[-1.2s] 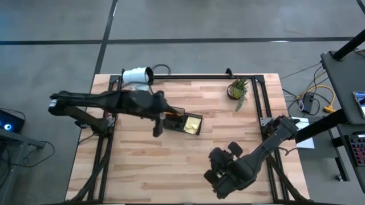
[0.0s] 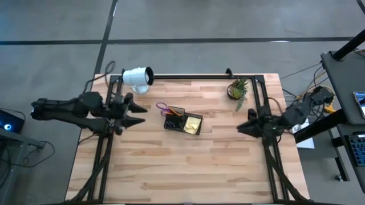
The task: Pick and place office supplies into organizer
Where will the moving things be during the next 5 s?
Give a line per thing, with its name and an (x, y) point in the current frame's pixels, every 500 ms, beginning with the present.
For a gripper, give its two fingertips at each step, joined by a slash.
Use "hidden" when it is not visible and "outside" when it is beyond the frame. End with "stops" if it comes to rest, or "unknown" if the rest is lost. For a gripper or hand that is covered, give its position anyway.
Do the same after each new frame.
robot's right gripper: (235, 130)/(234, 128) (249, 122)/(248, 120) (242, 131)/(241, 129) (245, 135)/(244, 133) (243, 129)/(242, 126) (242, 130)/(242, 127) (240, 122)/(240, 120) (239, 110)/(240, 108) (238, 112)/(238, 110) stops

